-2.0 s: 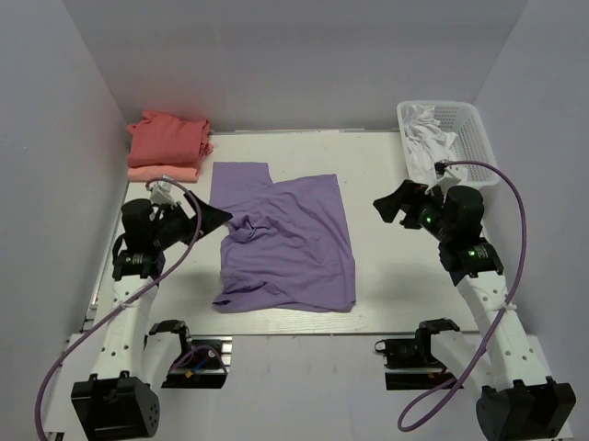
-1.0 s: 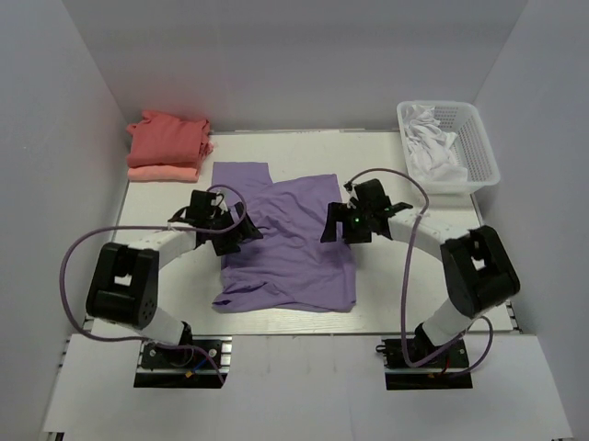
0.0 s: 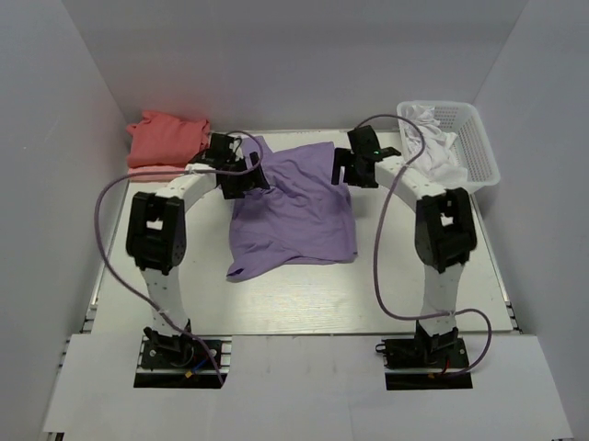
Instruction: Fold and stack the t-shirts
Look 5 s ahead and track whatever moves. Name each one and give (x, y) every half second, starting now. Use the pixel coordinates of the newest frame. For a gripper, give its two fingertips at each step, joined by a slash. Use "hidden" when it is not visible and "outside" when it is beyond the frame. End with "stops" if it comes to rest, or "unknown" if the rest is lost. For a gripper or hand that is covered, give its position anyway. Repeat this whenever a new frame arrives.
purple t-shirt: (289, 206) (289, 204) (289, 204) (290, 197) (290, 192) (287, 189) (283, 187) (279, 185) (260, 179) (234, 186) (234, 186)
robot's left gripper: (245, 195)/(269, 187) (223, 258)/(248, 246) (235, 278)/(254, 269) (242, 230)/(242, 230) (251, 188)/(251, 188) (233, 149)/(233, 149) (221, 139)/(221, 139) (220, 128)/(220, 128) (172, 103)/(172, 103) (155, 107)/(155, 107) (161, 106)/(161, 106)
robot's right gripper: (335, 182)/(361, 185) (353, 218)/(380, 221) (356, 219)/(384, 223) (359, 234)/(386, 237) (350, 248)/(376, 248) (339, 259)/(365, 258) (317, 261)/(341, 255) (275, 260)/(295, 244) (277, 269)/(299, 255) (271, 261)/(295, 248) (218, 262)/(242, 247)

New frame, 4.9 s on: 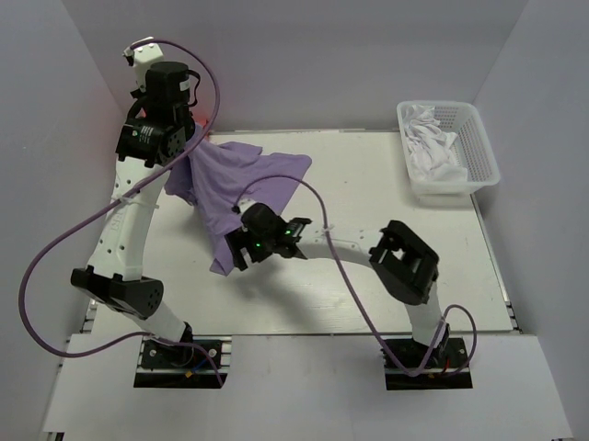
purple t-shirt: (234, 186) (233, 186) (237, 179) (245, 165) (283, 154) (280, 198) (294, 246) (296, 262) (297, 252) stops
robot's left gripper: (161, 107)/(161, 107) (163, 106)/(163, 106) (163, 107)/(163, 107) (167, 85)/(167, 85) (102, 70)/(102, 70) (89, 99)/(89, 99) (175, 131)/(175, 131) (212, 173)/(212, 173) (217, 147)/(223, 144) (211, 135)/(237, 124) (218, 210)/(245, 200)
robot's right gripper: (234, 264)/(257, 250) (222, 264)/(242, 253) (271, 249)/(271, 249) (368, 152)/(368, 152) (460, 78)/(460, 78) (519, 105)/(519, 105) (406, 158)/(406, 158) (392, 184)/(392, 184) (373, 153)/(386, 152) (356, 145)/(383, 139) (349, 221)/(376, 216)

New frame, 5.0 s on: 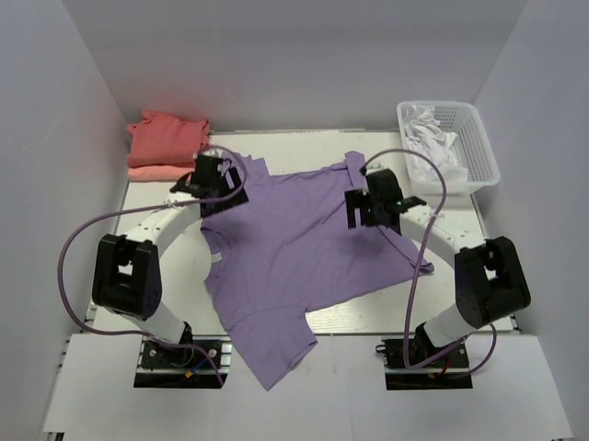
purple t-shirt: (298, 252) (298, 252) (278, 254) stops
robot's left gripper: (218, 210)/(245, 200) (217, 232)/(242, 220) (188, 236)/(211, 220) (196, 200)/(221, 187) (212, 210)/(238, 199) (213, 215)/(238, 204) stops
robot's right gripper: (349, 221)/(376, 217) (340, 251)/(365, 248) (315, 268)/(339, 264) (318, 225)/(346, 222) (334, 210)/(359, 204) (337, 213)/(355, 208) (350, 209)/(350, 209) (362, 207)/(362, 207) (378, 202)/(378, 202) (383, 201)/(400, 200) (366, 208)/(392, 208)

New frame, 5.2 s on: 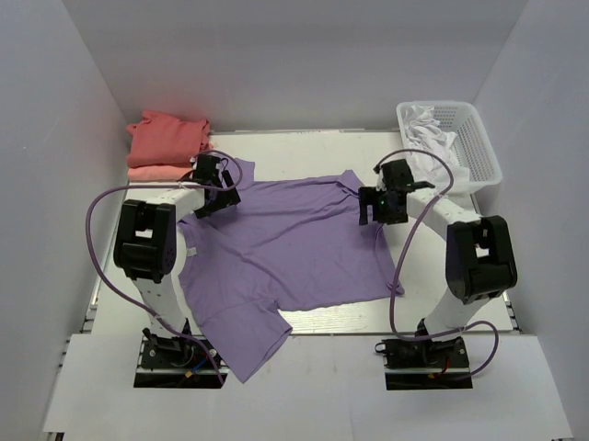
robot's right gripper: (361, 223)/(387, 222) (368, 240)/(395, 241) (388, 236)/(416, 241) (405, 236)/(433, 245) (357, 216)/(382, 216) (324, 173)/(348, 168) (336, 182)/(346, 180) (351, 178)/(351, 178) (380, 165)/(380, 165) (383, 149)/(385, 148) (367, 156)/(390, 143)

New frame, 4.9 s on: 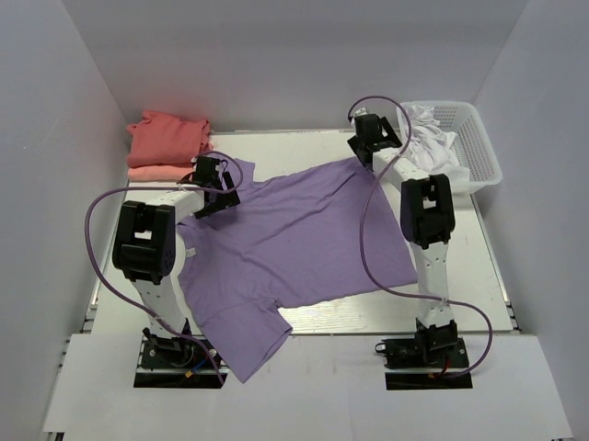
purple t-shirt: (288, 248) (288, 248) (288, 247) (289, 242) (288, 229) (288, 223) stops
robot's left gripper: (208, 213)/(234, 204) (211, 213)/(237, 204) (213, 193)/(239, 183) (220, 178)/(244, 170) (230, 162)/(254, 155) (209, 170)/(238, 159) (204, 300)/(232, 283) (207, 333)/(235, 318) (225, 325)/(227, 324) (229, 309)/(229, 309) (228, 303)/(228, 303)
robot's right gripper: (374, 155)/(396, 142) (336, 159)/(361, 154) (330, 178)/(353, 177) (348, 174)/(371, 178) (353, 171)/(376, 174) (345, 166)/(372, 166) (361, 204)/(387, 208) (364, 201)/(391, 205) (367, 205)/(394, 210) (379, 230)/(406, 239) (384, 271)/(405, 281)

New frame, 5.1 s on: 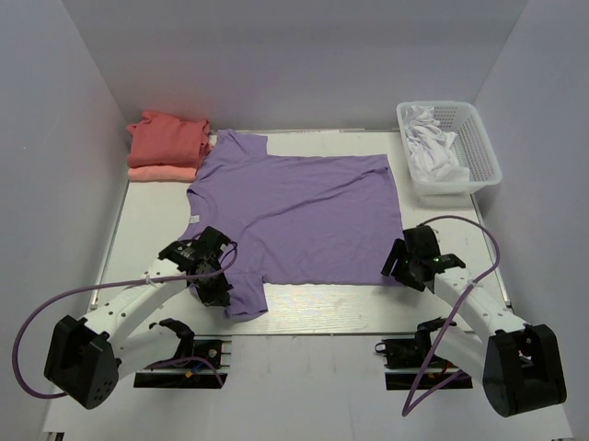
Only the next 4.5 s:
purple t-shirt: (288, 220) (289, 221) (290, 224) (291, 228) (293, 226) (294, 214) (294, 203) stops
robot's left gripper: (228, 304)/(228, 304) (228, 304)/(228, 304) (228, 305)/(228, 305) (225, 313)/(225, 313) (238, 283)/(238, 283) (241, 233)/(241, 233) (230, 200)/(230, 200) (223, 182)/(223, 182) (215, 161)/(242, 154) (206, 198)/(234, 192)
robot's right gripper: (384, 272)/(405, 281) (387, 272)/(409, 283) (392, 276)/(401, 281) (396, 290)/(396, 290) (397, 284)/(397, 284) (397, 245)/(397, 245) (400, 228)/(400, 228) (402, 222)/(402, 222) (389, 203)/(403, 206) (364, 214)/(390, 218)

